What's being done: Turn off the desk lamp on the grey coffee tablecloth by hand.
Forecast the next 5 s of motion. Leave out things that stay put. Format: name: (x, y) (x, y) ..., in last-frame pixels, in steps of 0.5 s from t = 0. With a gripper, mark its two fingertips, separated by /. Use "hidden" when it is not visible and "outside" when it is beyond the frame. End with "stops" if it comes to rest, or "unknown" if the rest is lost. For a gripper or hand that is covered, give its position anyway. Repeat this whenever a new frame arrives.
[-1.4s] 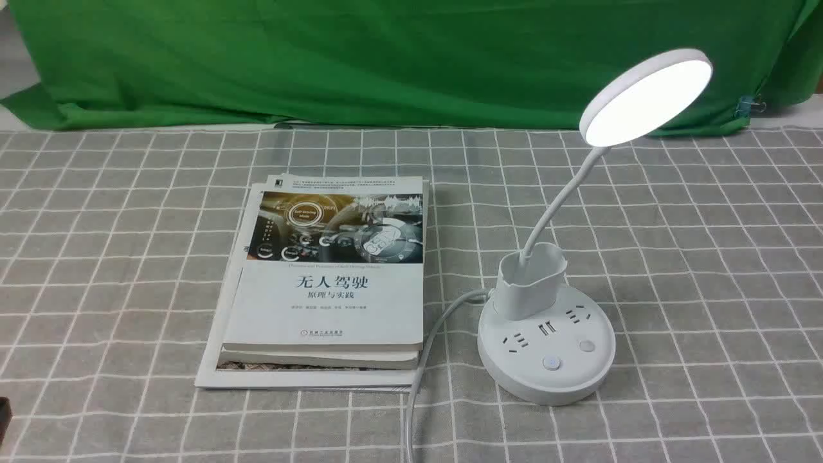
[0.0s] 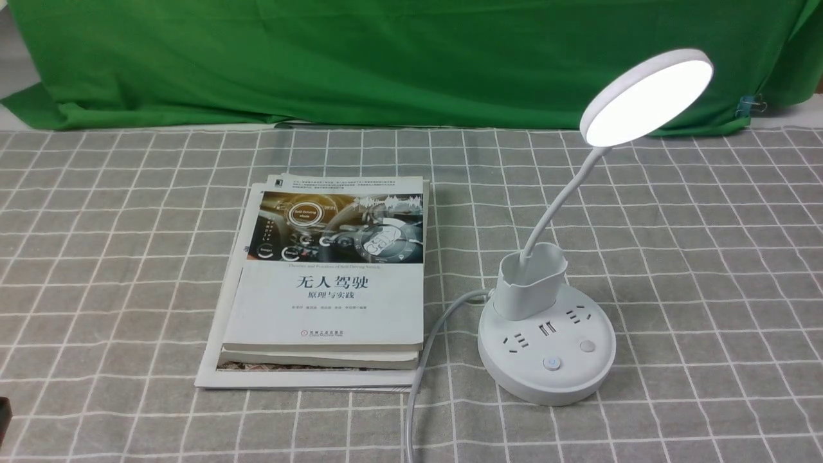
robot's right gripper: outside outside (782, 331)/(795, 332) (628, 339)/(632, 338) (594, 330)/(598, 329) (586, 332)/(590, 331) (587, 342)/(591, 341) (733, 270)/(736, 270) outside outside outside

